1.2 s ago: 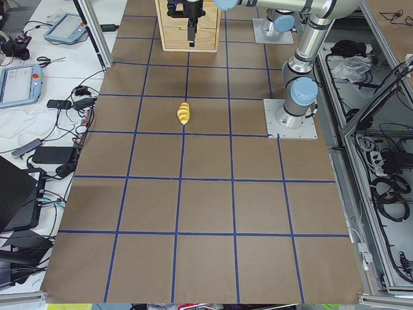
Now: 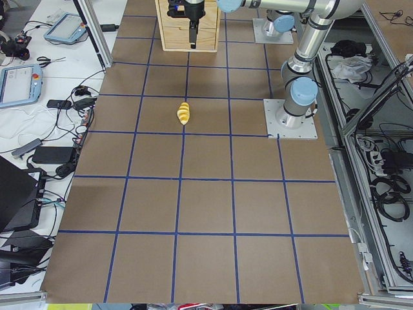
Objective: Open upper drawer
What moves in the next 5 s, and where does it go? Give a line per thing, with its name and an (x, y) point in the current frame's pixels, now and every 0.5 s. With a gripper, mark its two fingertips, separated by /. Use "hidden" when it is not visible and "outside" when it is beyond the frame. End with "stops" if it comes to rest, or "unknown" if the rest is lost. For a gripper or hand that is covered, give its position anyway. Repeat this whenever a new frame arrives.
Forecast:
robot gripper: (193, 48)/(193, 43) (192, 50)/(192, 45) (186, 43)/(187, 38) (181, 34)/(183, 30) (182, 32)/(184, 28) (184, 30)/(186, 26) (185, 30)/(186, 26) (184, 33)/(185, 28) (184, 35)/(185, 31) (183, 38)/(183, 34) (181, 41)/(182, 37)

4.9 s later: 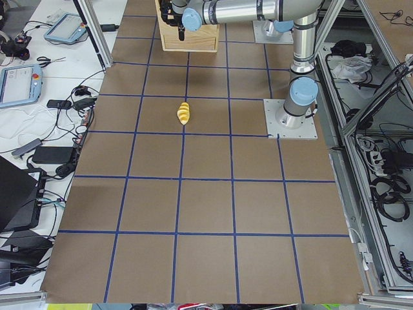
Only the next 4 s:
wooden upper drawer with black handle: (187, 13) (187, 16) (187, 21) (187, 25) (187, 27) stops
robot gripper: (181, 40)/(182, 36) (180, 44)/(180, 40) (180, 49)/(179, 45) (179, 54)/(179, 49) (182, 52)/(182, 47) (187, 47)/(186, 43) (191, 43)/(191, 38) (190, 45)/(190, 41) (189, 48)/(189, 43)

